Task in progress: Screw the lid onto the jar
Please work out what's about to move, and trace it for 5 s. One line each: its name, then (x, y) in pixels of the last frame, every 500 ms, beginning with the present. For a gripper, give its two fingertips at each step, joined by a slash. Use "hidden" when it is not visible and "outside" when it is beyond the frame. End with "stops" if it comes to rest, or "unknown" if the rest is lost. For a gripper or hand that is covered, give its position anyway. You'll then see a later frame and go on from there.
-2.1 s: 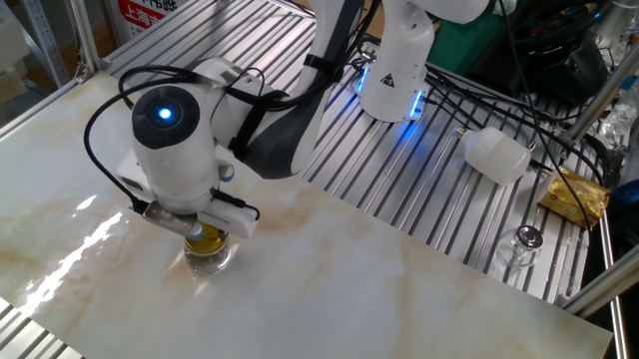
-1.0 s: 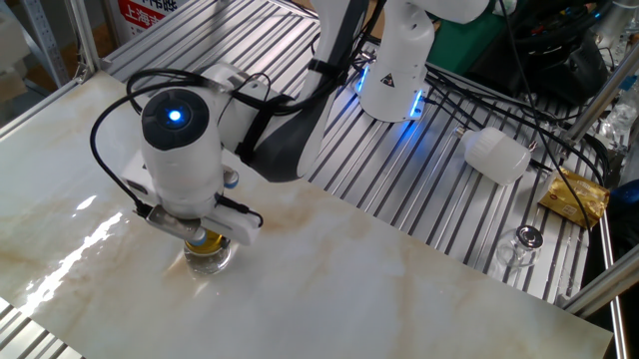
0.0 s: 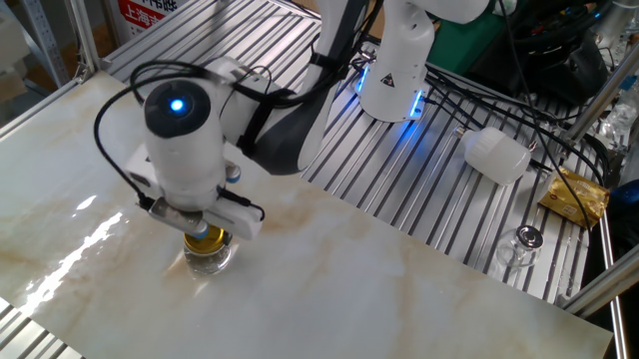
gripper: (182, 221)/(225, 240) (187, 223)/(229, 243) (184, 224)/(226, 243) (184, 226)/(226, 244) (184, 226)/(226, 244) (184, 226)/(226, 244) (188, 227)/(222, 243) (190, 227)/(220, 244) (191, 226)/(218, 247) (194, 224)/(215, 249) (198, 222)/(212, 251)

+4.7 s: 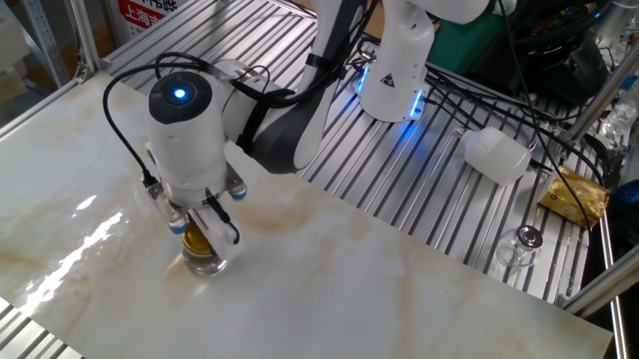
gripper: (195, 223)/(214, 250) (199, 222)/(211, 252) (203, 222)/(208, 253) (207, 223)/(204, 254) (207, 223)/(204, 254) (210, 221)/(200, 260) (205, 218)/(203, 260) (202, 217)/(209, 259) (197, 220)/(215, 259) (194, 224)/(219, 260) (188, 229)/(221, 259)

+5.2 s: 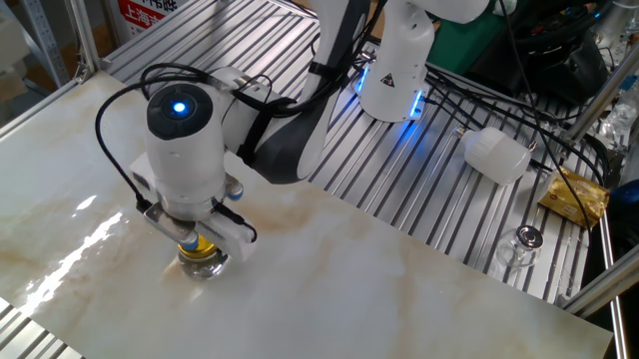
gripper: (183, 232)/(220, 259) (172, 236)/(215, 256) (165, 233)/(209, 253) (171, 233)/(214, 254) (174, 224)/(216, 245) stops

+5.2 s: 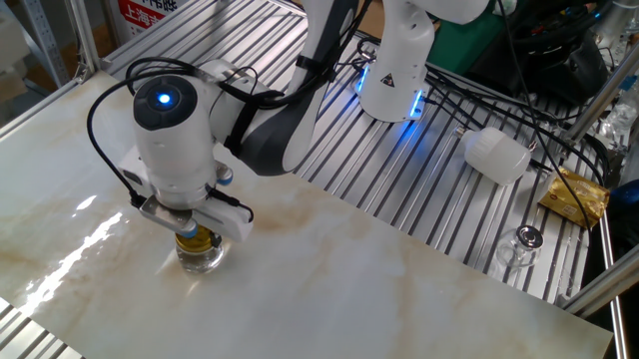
gripper: (181, 226)/(213, 242) (182, 227)/(213, 242) (186, 225)/(211, 247) (189, 225)/(209, 250) (193, 224)/(205, 253) (195, 224)/(201, 255) (198, 225)/(196, 256) (199, 227)/(190, 257) (200, 227)/(187, 256) (200, 227)/(187, 256) (205, 221)/(179, 257)

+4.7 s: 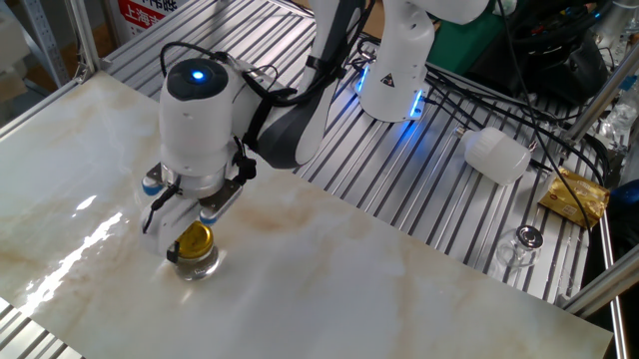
gripper: (205, 226)/(176, 258) (204, 219)/(180, 256) (204, 214)/(184, 253) (205, 214)/(185, 253) (210, 219)/(191, 259) (216, 222)/(201, 264) (223, 209)/(219, 253) (211, 190)/(216, 233) (182, 185)/(193, 226) (181, 202)/(192, 242) (182, 206)/(193, 246)

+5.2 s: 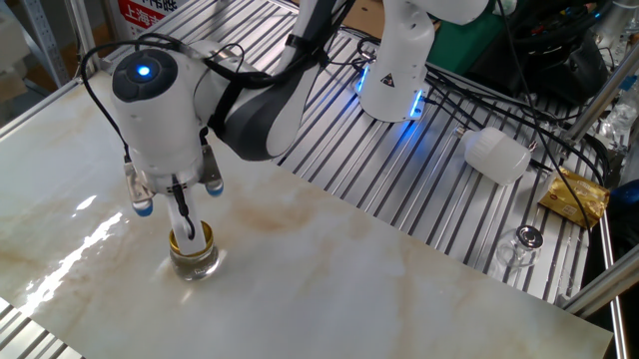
gripper: (182, 207)/(193, 247) (182, 210)/(194, 251) (185, 212)/(198, 252) (186, 218)/(204, 258) (178, 221)/(200, 260) (178, 226)/(201, 264) (176, 225)/(199, 263) (177, 225)/(201, 262) (184, 221)/(208, 259) stops

